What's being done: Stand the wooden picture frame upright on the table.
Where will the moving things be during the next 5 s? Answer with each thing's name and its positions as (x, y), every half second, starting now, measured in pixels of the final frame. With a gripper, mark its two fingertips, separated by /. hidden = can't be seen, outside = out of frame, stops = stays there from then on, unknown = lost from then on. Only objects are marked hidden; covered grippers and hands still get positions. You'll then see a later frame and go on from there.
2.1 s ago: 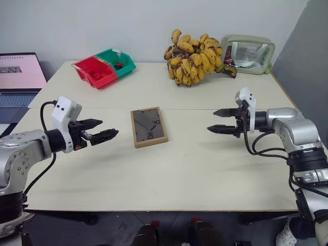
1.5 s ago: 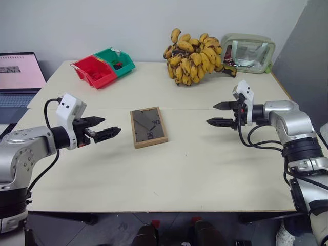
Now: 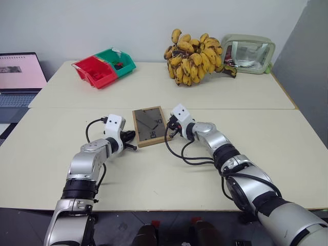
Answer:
wooden picture frame: (151, 126) (155, 130) (178, 139) (183, 144) (187, 149) (178, 152) (168, 156) (164, 158) (168, 157) stops
left gripper: (135, 132)/(136, 133) (139, 136)/(140, 137) (158, 151)/(158, 153) (164, 152)/(164, 153) (169, 150)/(169, 152) (158, 152)/(158, 153) (146, 155)/(146, 157) (141, 154)/(141, 155) (149, 142)/(149, 144) (151, 138)/(151, 140) (146, 140)/(146, 142)
right gripper: (167, 124)/(167, 125) (172, 130)/(172, 131) (185, 147)/(185, 149) (196, 146)/(196, 147) (206, 143)/(206, 145) (197, 144)/(197, 146) (191, 147)/(191, 148) (188, 149)/(188, 151) (183, 147)/(183, 148) (188, 147)/(188, 149) (197, 147)/(197, 148)

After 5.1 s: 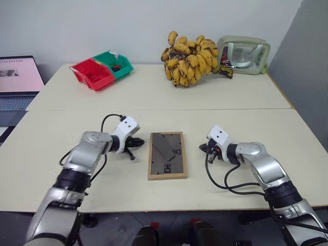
wooden picture frame: (168, 155) (168, 155) (168, 155) (166, 155) (163, 154) (163, 142) (166, 114) (169, 99) (170, 100) (170, 104) (170, 110)
left gripper: (145, 141)/(145, 142) (144, 152)/(146, 151) (151, 164)/(154, 163) (159, 165)/(163, 163) (164, 167)/(167, 165) (166, 155)/(169, 154) (170, 132)/(172, 130) (172, 120)/(175, 118) (174, 121)/(177, 119) (173, 125)/(175, 124) (172, 131)/(175, 130)
right gripper: (199, 147)/(199, 148) (198, 147)/(198, 148) (194, 151)/(194, 152) (183, 155)/(183, 157) (180, 155)/(180, 157) (187, 139)/(186, 142) (190, 102)/(185, 108) (170, 87)/(162, 93) (171, 97)/(165, 99) (207, 97)/(198, 111) (216, 100)/(209, 108)

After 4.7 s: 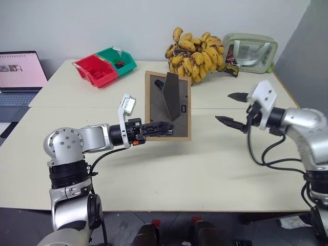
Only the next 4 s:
wooden picture frame: (168, 107) (171, 113) (173, 119) (175, 115) (177, 106) (178, 98) (172, 104) (165, 118) (165, 124)
left gripper: (171, 128)/(174, 126) (173, 134)/(176, 132) (174, 139)/(177, 138) (164, 138)/(167, 137) (151, 135)/(154, 134) (137, 132)/(140, 132) (127, 130)/(144, 139) (131, 129)/(149, 141) (134, 131)/(151, 143)
right gripper: (228, 95)/(215, 117) (209, 102)/(206, 102) (191, 110)/(197, 87) (189, 112)/(191, 92) (188, 109)/(190, 93) (188, 106)/(189, 94) (179, 118)/(179, 116) (173, 134)/(171, 141) (178, 141)/(173, 155)

